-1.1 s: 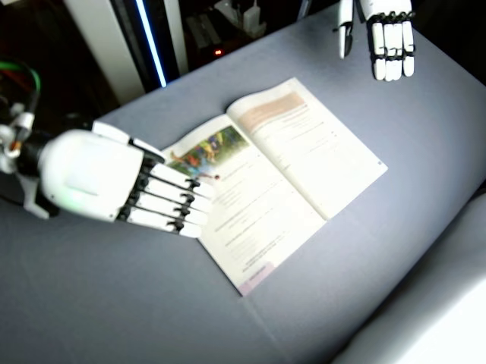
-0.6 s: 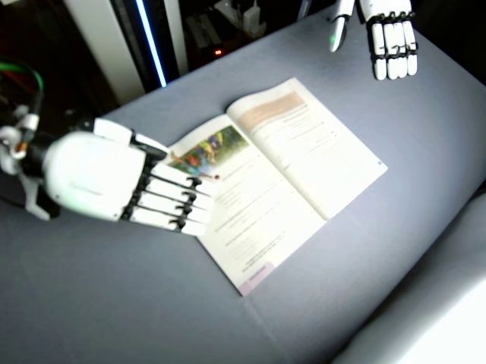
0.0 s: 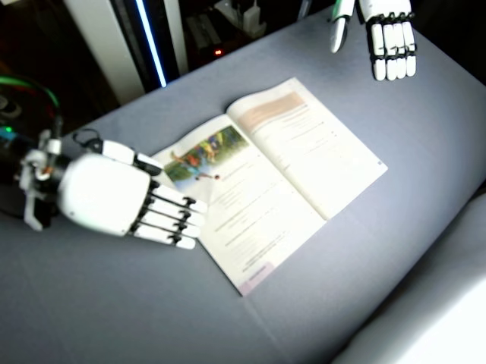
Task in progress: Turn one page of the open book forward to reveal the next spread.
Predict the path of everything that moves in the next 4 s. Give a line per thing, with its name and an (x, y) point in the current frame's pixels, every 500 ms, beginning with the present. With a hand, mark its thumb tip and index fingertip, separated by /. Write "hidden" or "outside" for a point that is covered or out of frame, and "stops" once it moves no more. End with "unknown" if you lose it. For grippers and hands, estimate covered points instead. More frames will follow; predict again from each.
printed book page: (234, 197) (240, 193) (277, 168) (302, 151) (309, 142) (310, 141) (307, 146) stops
left white robot hand: (163, 168)/(207, 208) (183, 163)/(223, 196) (225, 136)/(266, 165) (264, 109)/(307, 129) (285, 53)/(319, 65) (297, 5)/(335, 8) (283, 13)/(349, 22) (231, 56)/(304, 90) (201, 91)/(260, 143)
right white robot hand: (334, 52)/(380, 80) (332, 53)/(377, 81) (332, 53)/(378, 81) (337, 46)/(389, 73) (351, 38)/(410, 60) (362, 35)/(422, 55) (358, 33)/(418, 54) (353, 21)/(420, 40) (352, 11)/(423, 27)

